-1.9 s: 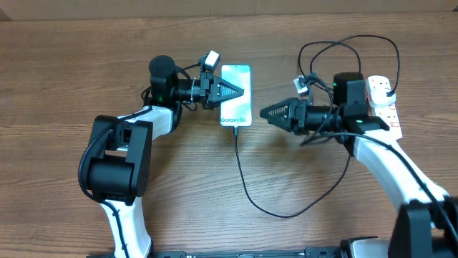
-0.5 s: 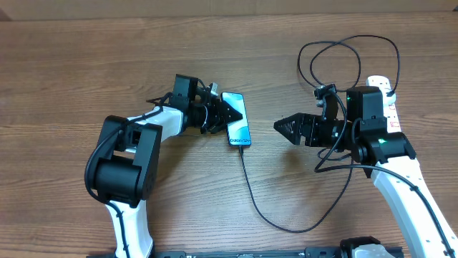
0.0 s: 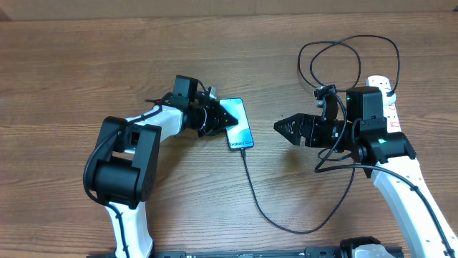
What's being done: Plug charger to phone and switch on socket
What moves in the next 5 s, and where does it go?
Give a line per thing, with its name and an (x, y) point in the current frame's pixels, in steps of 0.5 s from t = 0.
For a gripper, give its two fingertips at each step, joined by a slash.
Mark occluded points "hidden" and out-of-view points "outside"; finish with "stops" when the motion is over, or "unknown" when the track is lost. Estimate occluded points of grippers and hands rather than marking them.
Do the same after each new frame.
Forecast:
Galaxy smartphone with blue screen: (236, 124) (232, 126) (225, 129) stops
robot's left gripper: (231, 125)/(236, 121) (222, 128)/(240, 113) (207, 133)/(226, 115) (187, 133)/(212, 118) (196, 101)/(226, 99) stops
robot's right gripper: (277, 127)/(296, 128) (282, 133)/(303, 136) (301, 120)/(330, 125) (363, 115)/(368, 118) (410, 106)/(410, 106) (413, 96)/(413, 96) (409, 102)/(409, 102) (399, 102)/(399, 102) (395, 105)/(395, 105) stops

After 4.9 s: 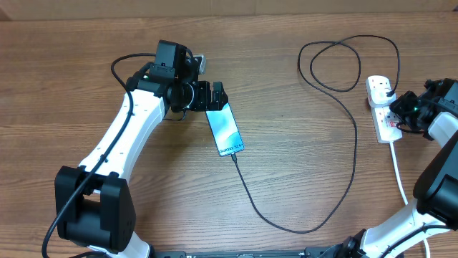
robot's left gripper: (196, 100)/(226, 99) (196, 100)/(226, 99) (196, 100)/(226, 99) (196, 100)/(226, 99) (196, 100)/(226, 99) (196, 100)/(226, 99) (196, 100)/(226, 99) (197, 102)/(227, 100) (204, 115)/(232, 116) (181, 127)/(216, 144) (162, 162)/(199, 184)
robot's right gripper: (394, 105)/(394, 105) (392, 105)/(392, 105) (391, 106)/(391, 106) (390, 108)/(390, 108) (387, 111)/(387, 111) (410, 98)/(410, 98) (404, 104)/(404, 104) (346, 132)/(346, 132) (336, 171)/(336, 171) (322, 185)/(360, 176) (339, 214)/(382, 199)

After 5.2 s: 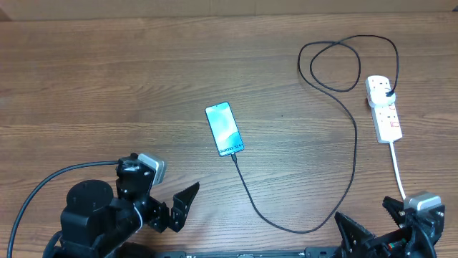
robot's left gripper: (161, 165)/(198, 186) (161, 172)/(198, 192) (126, 159)/(171, 172) (108, 144)/(152, 147) (105, 148)/(143, 143) (110, 156)/(145, 148) stops
robot's right gripper: (339, 215)/(383, 200) (339, 215)/(383, 200) (339, 215)/(383, 201) (340, 215)/(383, 201) (340, 215)/(383, 201) (339, 215)/(383, 201) (340, 215)/(383, 201) (340, 215)/(383, 201) (338, 178)/(382, 166) (315, 156)/(353, 141) (305, 162)/(340, 144)

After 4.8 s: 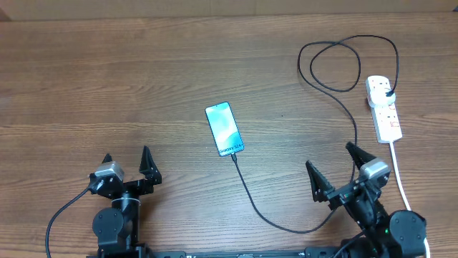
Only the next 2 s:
robot's right gripper: (309, 163)/(345, 145) (299, 164)/(332, 148) stops

